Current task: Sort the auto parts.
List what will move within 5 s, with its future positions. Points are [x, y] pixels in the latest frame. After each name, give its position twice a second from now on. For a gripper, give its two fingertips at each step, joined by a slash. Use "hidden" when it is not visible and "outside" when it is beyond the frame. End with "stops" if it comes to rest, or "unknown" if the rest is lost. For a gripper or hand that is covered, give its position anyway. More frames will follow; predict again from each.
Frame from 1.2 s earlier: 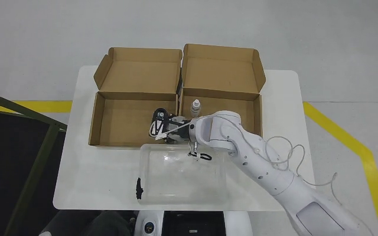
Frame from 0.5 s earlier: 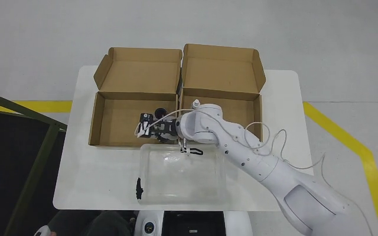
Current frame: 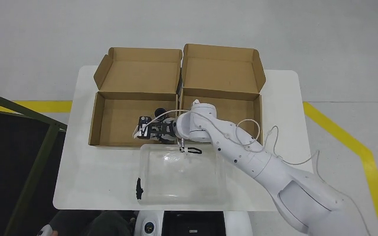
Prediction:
robot's right gripper: [152, 137]/[153, 127] [154, 137]/[155, 128] [157, 137]/[157, 127] [152, 137]/[152, 124] [140, 134]/[141, 118] [145, 132]/[148, 112] [173, 135]/[181, 111] [212, 136]/[227, 115] [244, 141]/[265, 123] [256, 159]/[296, 129] [259, 160]/[301, 130]

